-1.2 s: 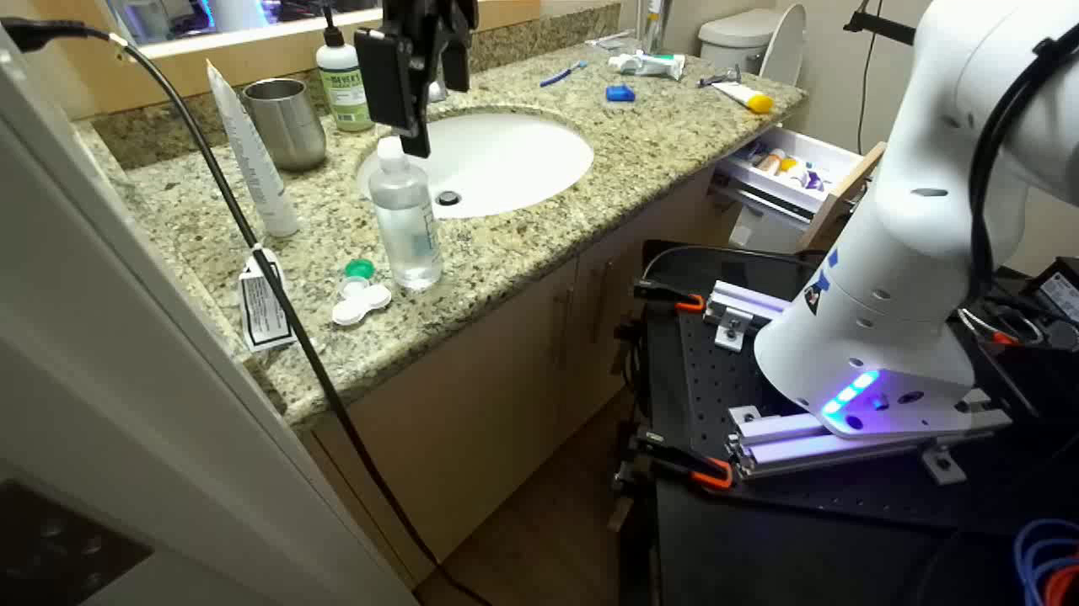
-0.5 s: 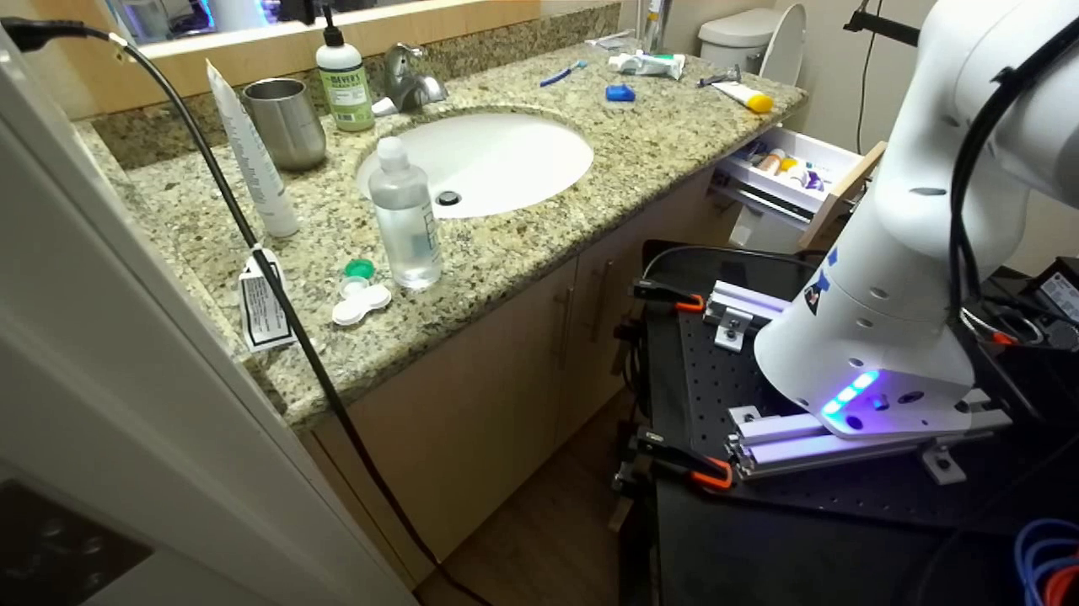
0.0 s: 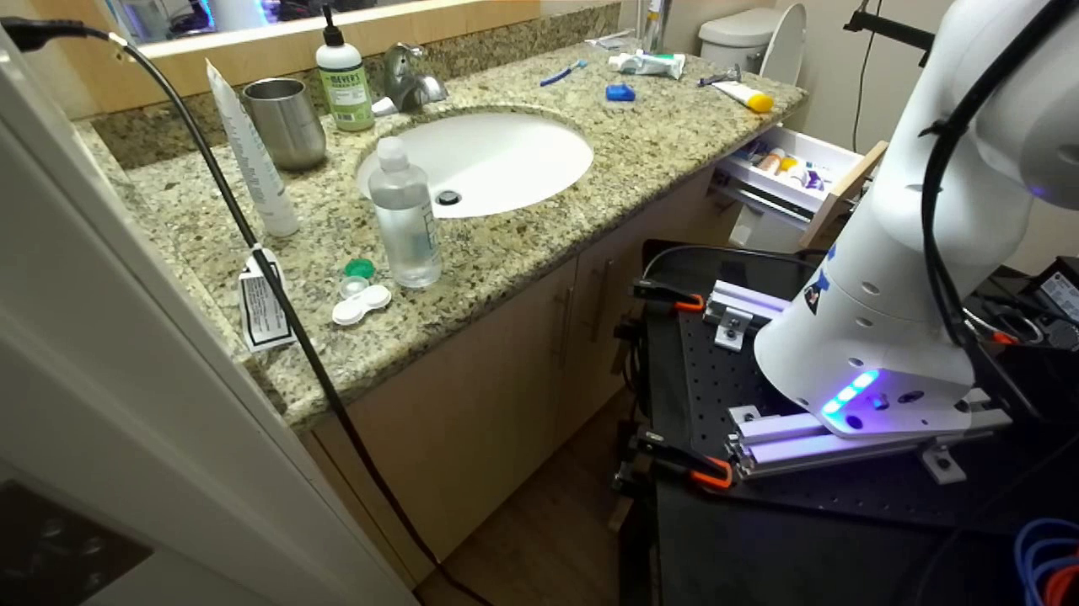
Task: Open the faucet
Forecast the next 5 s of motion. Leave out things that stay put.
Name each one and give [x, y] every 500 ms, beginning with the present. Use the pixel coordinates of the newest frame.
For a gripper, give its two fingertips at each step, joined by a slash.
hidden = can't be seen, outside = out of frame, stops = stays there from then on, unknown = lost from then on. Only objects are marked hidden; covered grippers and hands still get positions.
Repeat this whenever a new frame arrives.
robot gripper: outside outside outside [387, 27]/[441, 7] [396, 45]/[450, 27] [399, 54]/[451, 35] [409, 70]/[447, 51] [412, 68]/[430, 59] [406, 64]/[425, 57] [402, 60]/[423, 55] [396, 45]/[415, 42]

